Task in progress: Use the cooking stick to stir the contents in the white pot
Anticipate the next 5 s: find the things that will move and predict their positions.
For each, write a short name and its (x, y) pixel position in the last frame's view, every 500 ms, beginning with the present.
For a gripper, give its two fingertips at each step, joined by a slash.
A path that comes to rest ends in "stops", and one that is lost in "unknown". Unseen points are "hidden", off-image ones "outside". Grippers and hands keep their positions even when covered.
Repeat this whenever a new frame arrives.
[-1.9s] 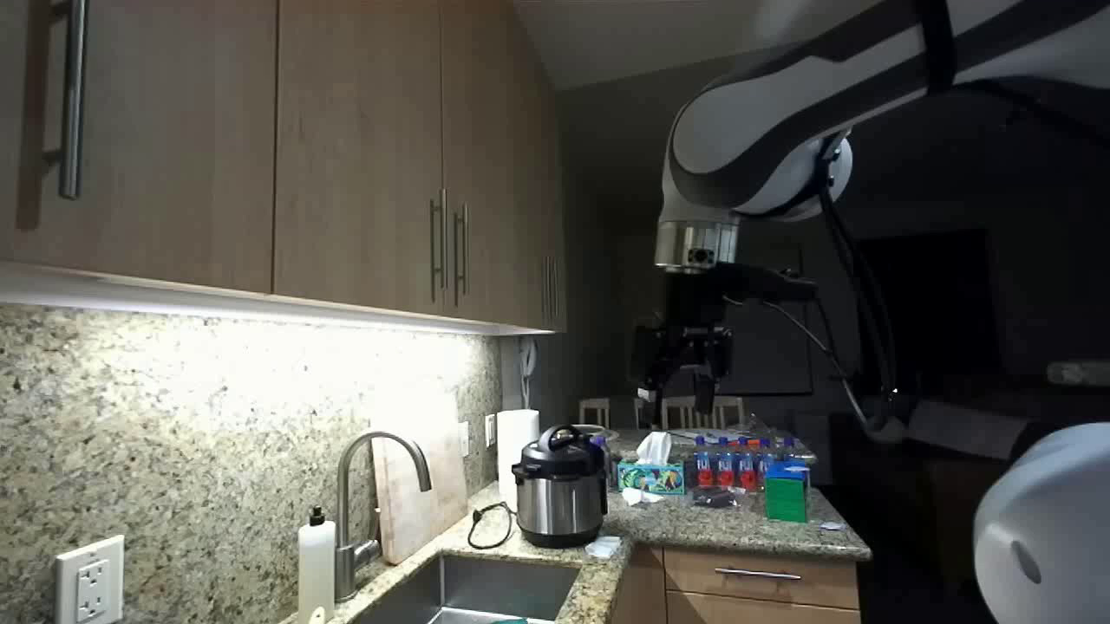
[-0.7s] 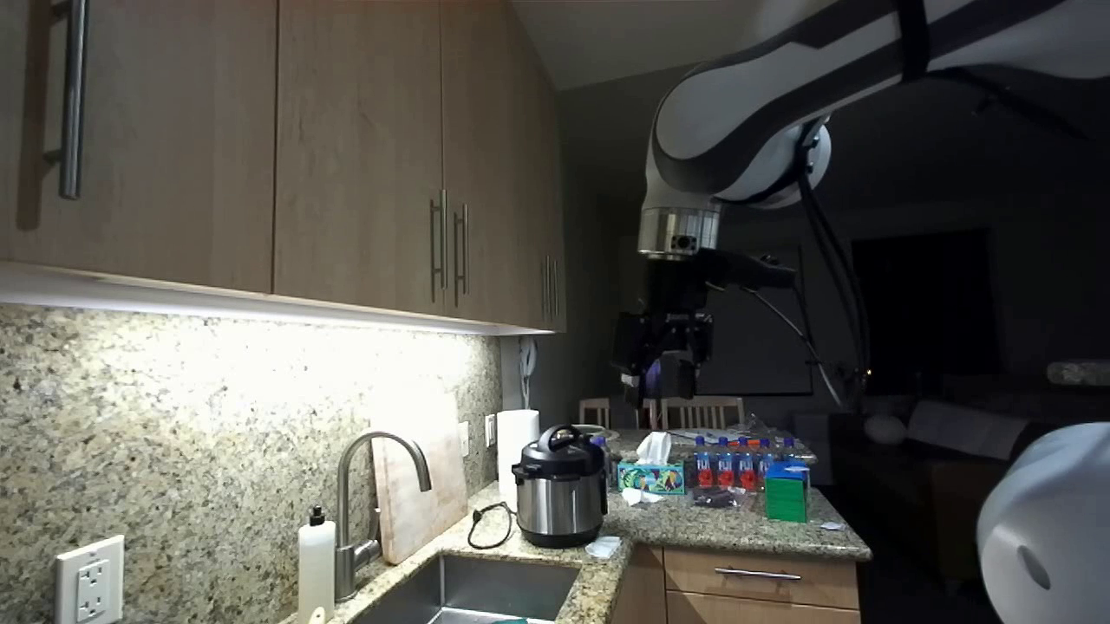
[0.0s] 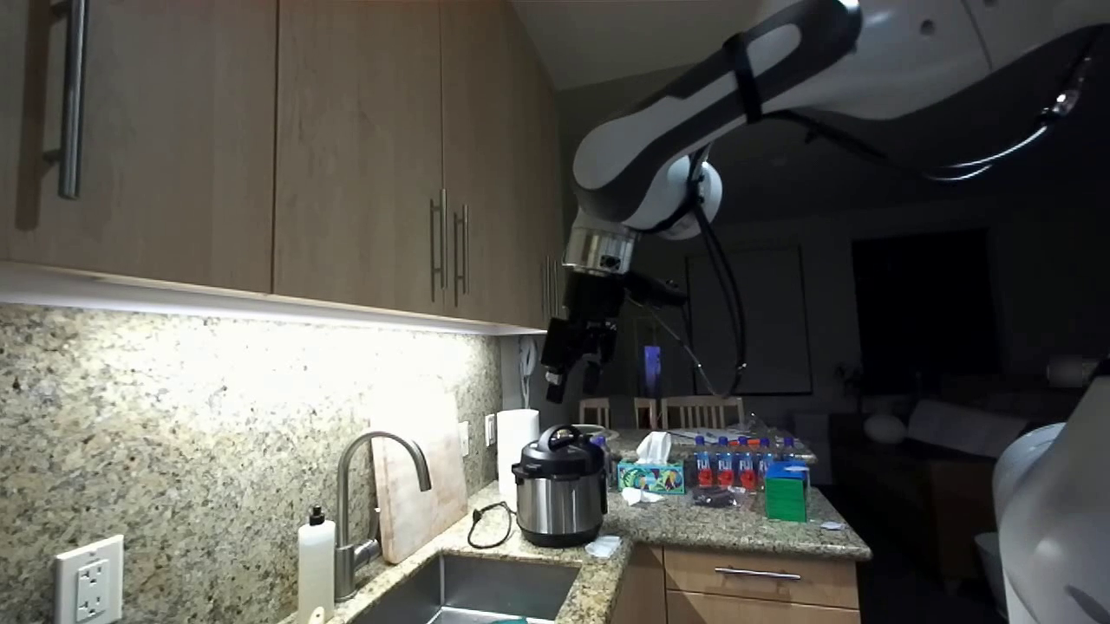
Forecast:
gripper: (587, 396)/(555, 404) (519, 440)/(498, 444) (463, 518)/(451, 519) (465, 501)/(453, 501) (473, 487)/(475, 470) (439, 496)/(443, 471) (368, 531)/(354, 503) (338, 567)/(309, 537) (318, 587)/(289, 552) outside/(282, 588) outside/(289, 597)

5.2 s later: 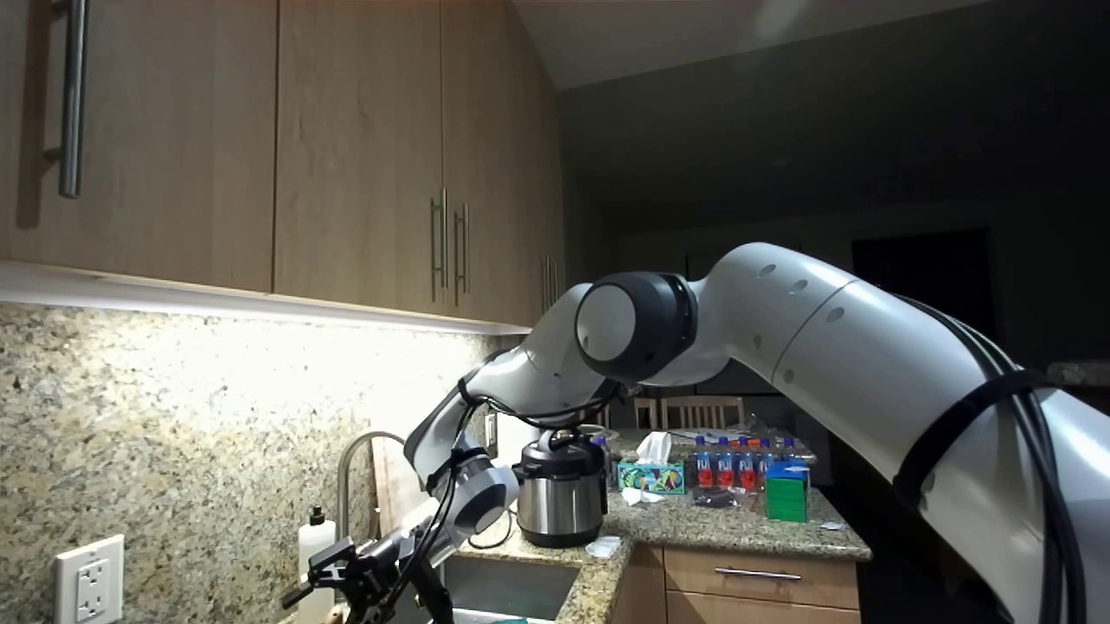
wooden cooking spoon: (316, 617) (316, 617) (316, 617) (316, 617) (317, 616) (323, 614) (333, 607) (349, 599) (365, 596) (348, 594) (327, 603)
gripper: outside/(286, 608) outside outside/(312, 614) outside/(325, 619) outside (328, 617)/(320, 606) (336, 615)/(324, 606) (371, 569)/(359, 560) (394, 547)/(381, 540) (370, 567)/(356, 561) (341, 581)/(328, 573)

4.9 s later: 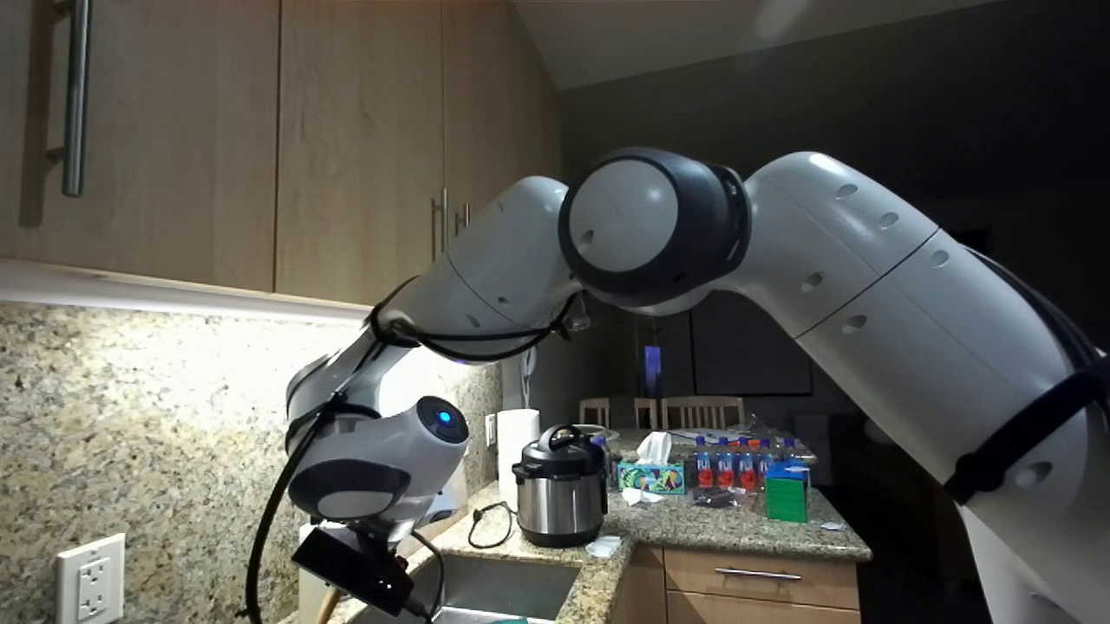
wooden cooking spoon: (328, 605) (327, 601) (363, 615) (384, 613) (406, 611) (398, 608) (367, 600) (335, 596) (303, 595) (281, 596) (298, 601)
gripper: (346, 588)/(332, 581) (348, 577)/(336, 569) (379, 610)/(365, 602) (410, 609)/(396, 602) (427, 602)/(413, 596) (417, 589)/(403, 584) (383, 576)/(368, 571) (351, 546)/(336, 542) (308, 554)/(293, 550) (283, 589)/(268, 584) (321, 592)/(306, 586)

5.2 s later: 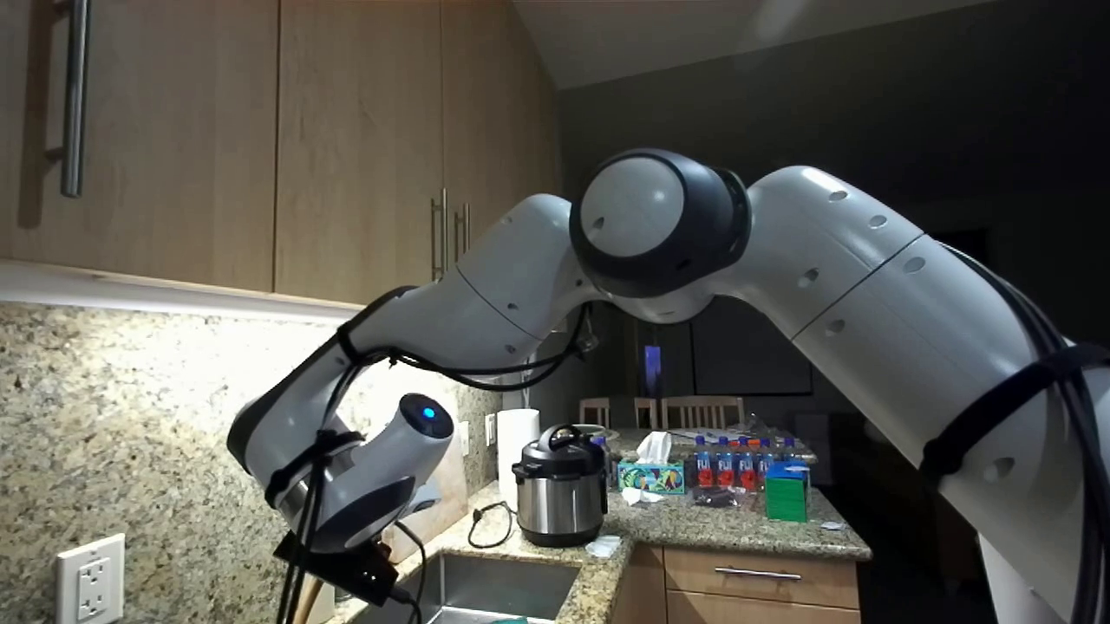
wooden cooking spoon: (305, 603) (305, 603) (266, 612) (228, 616) (218, 608) (217, 608) (224, 600) hidden hidden hidden hidden
gripper: (328, 575)/(314, 568) (337, 562)/(325, 554) (304, 577)/(291, 567) (255, 591)/(240, 582) (241, 588)/(226, 579) (240, 589)/(225, 579) (278, 530)/(267, 520) (233, 587)/(223, 574) (234, 607)/(227, 590) (220, 605)/(214, 587) (164, 597)/(159, 576)

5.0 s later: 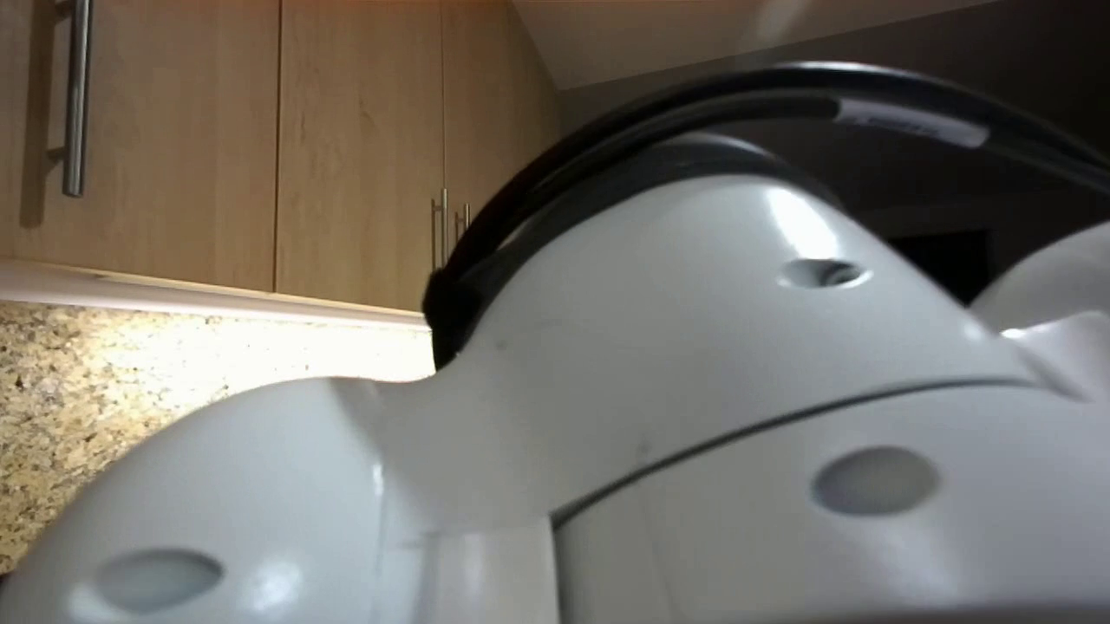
wooden cooking spoon: hidden hidden hidden hidden (108, 482) (138, 497) (203, 553) (332, 577) (483, 587) hidden hidden
gripper: (164, 597)/(159, 576) (146, 534)/(144, 512) (160, 440)/(164, 417) (241, 418)/(245, 398) (203, 440)/(204, 419) (196, 443)/(194, 423) (244, 491)/(238, 472) (361, 556)/(351, 539) (513, 536)/(502, 523) (520, 565)/(489, 534) (511, 550)/(476, 507)

